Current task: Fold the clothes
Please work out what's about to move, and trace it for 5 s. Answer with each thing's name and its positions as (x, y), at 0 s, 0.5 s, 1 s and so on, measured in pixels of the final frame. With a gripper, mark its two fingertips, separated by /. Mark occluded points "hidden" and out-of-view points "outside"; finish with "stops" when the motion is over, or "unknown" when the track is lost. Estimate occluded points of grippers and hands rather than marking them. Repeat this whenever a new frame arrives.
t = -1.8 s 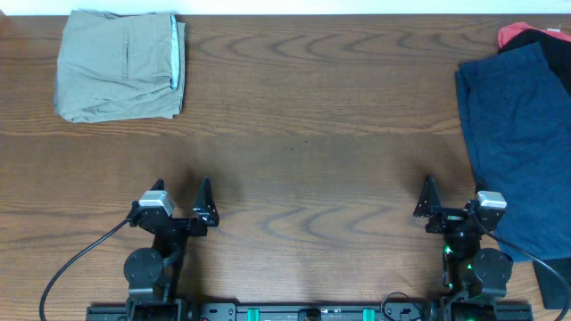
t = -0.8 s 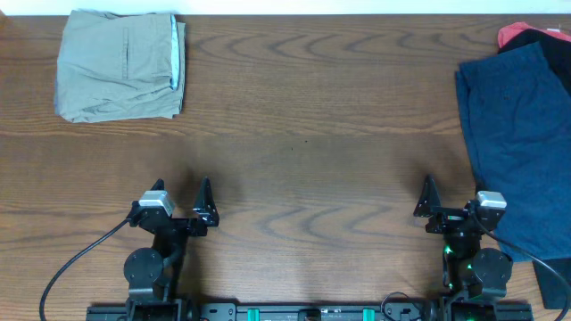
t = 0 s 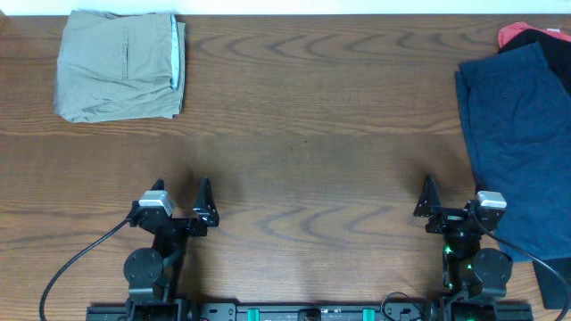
robot's right gripper: (431, 175)/(478, 180) (431, 175)/(478, 180) (432, 174)/(480, 179) (406, 181)/(436, 179) (409, 181)/(433, 172) (435, 139)/(478, 135) (457, 51)/(508, 60) (461, 63)/(508, 60) (457, 86)/(495, 83) (468, 86)/(468, 86) (477, 75)/(477, 75)

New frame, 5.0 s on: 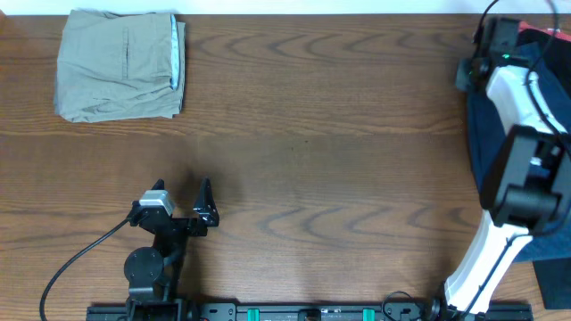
dark blue shorts: (531, 151) (455, 151) (378, 152) (336, 159) (327, 163) (327, 163) (327, 163) (327, 162) (329, 159) (334, 157) (337, 156)
robot's right gripper: (477, 75)/(477, 75) (435, 58)/(435, 58) (292, 103)/(292, 103) (253, 156)/(276, 139) (347, 108)/(391, 105) (390, 138)/(393, 138) (401, 153)/(401, 153) (404, 154)/(404, 154) (406, 141)/(406, 141) (413, 135)/(425, 139) (420, 70)/(464, 84)

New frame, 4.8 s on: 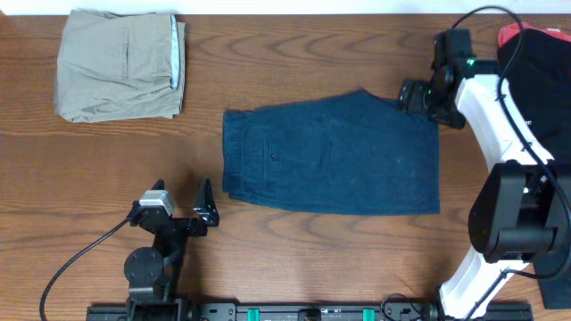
robot's left gripper: (164, 181)/(207, 180) (164, 181)/(207, 180) (164, 181)/(207, 180) (167, 181)/(209, 180) (193, 183)/(226, 186) (204, 186)/(236, 191) (189, 156)/(227, 144) (193, 149)/(229, 132) (218, 155)/(249, 138) (241, 154)/(249, 151) (206, 171)/(207, 171)
robot's right gripper: (404, 101)/(444, 114) (486, 53)/(533, 74) (537, 73)/outside stops

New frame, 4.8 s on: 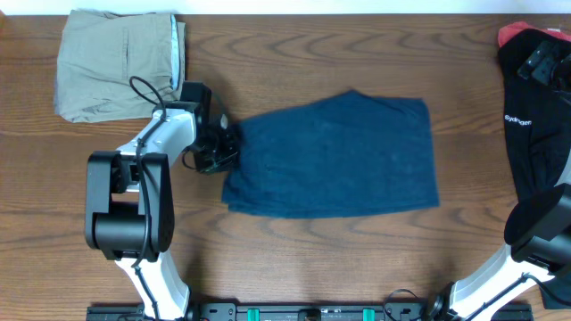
dark blue shorts: (335, 158) (322, 161) (308, 164) (294, 167) (294, 167) (299, 169) (304, 172) (306, 175) (308, 177) stops
robot's left gripper: (233, 167)/(234, 167) (189, 135)/(190, 135) (244, 128)/(246, 128) (299, 131)/(300, 131) (306, 145)/(307, 145) (318, 154)/(323, 153) (310, 157)/(326, 156) (316, 179)/(327, 179) (333, 197)/(337, 198) (301, 179)/(344, 179) (218, 150)/(258, 140)

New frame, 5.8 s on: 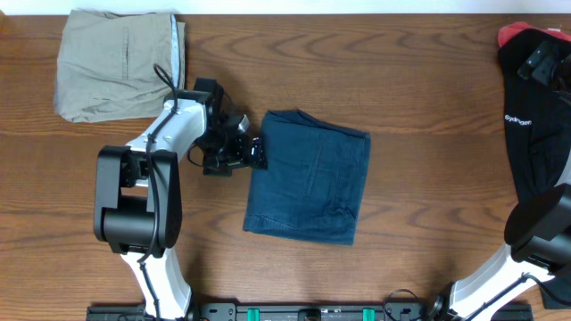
dark blue shorts: (309, 178) (309, 178) (309, 178) (310, 178) (312, 178) (307, 170) (274, 128) (241, 86) (205, 57) (166, 46) (139, 41)
robot's left gripper: (233, 172)/(266, 167) (238, 170)/(270, 165) (248, 173)/(277, 166) (252, 177)/(280, 168) (254, 181)/(281, 172) (269, 183)/(290, 179) (274, 183)/(275, 183) (243, 101)/(244, 100) (178, 48)/(179, 48) (139, 36)/(140, 36) (97, 30)/(99, 30)

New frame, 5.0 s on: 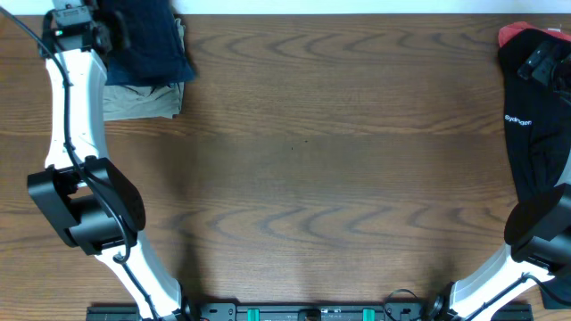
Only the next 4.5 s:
dark blue shorts: (139, 41) (129, 50) (118, 58) stops
robot's left gripper: (97, 30)/(99, 30) (58, 49)/(90, 40) (67, 60)/(93, 49) (97, 68)/(102, 66) (95, 80)/(100, 77) (132, 39)/(144, 34) (153, 76)/(165, 71) (149, 87)/(169, 77) (163, 148)/(191, 142) (154, 214)/(209, 219)

